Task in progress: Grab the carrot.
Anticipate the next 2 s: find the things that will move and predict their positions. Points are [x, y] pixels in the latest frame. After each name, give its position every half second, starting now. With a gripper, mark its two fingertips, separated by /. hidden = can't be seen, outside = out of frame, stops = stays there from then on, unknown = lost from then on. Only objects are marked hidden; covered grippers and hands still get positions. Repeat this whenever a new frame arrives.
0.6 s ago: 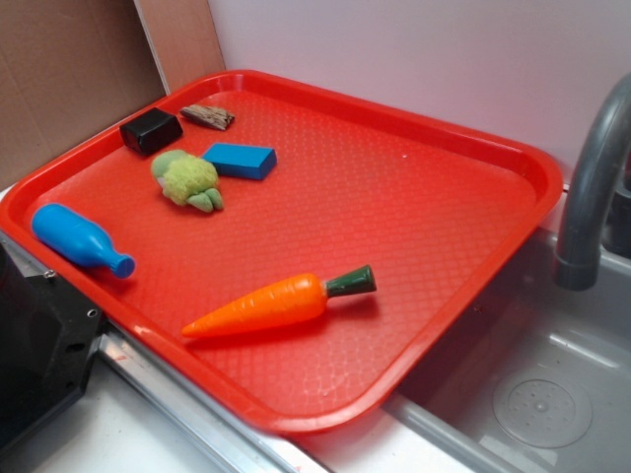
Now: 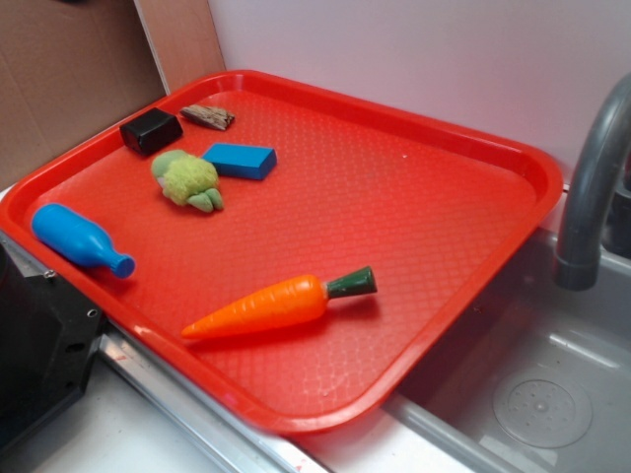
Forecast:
orange toy carrot: [282, 304] [284, 302] [292, 294] [259, 259] [227, 225]
robot's right gripper: [51, 3]/[98, 24] [207, 193]/[247, 247] [242, 264]/[276, 321] [292, 317]/[324, 362] [206, 268]/[232, 302]

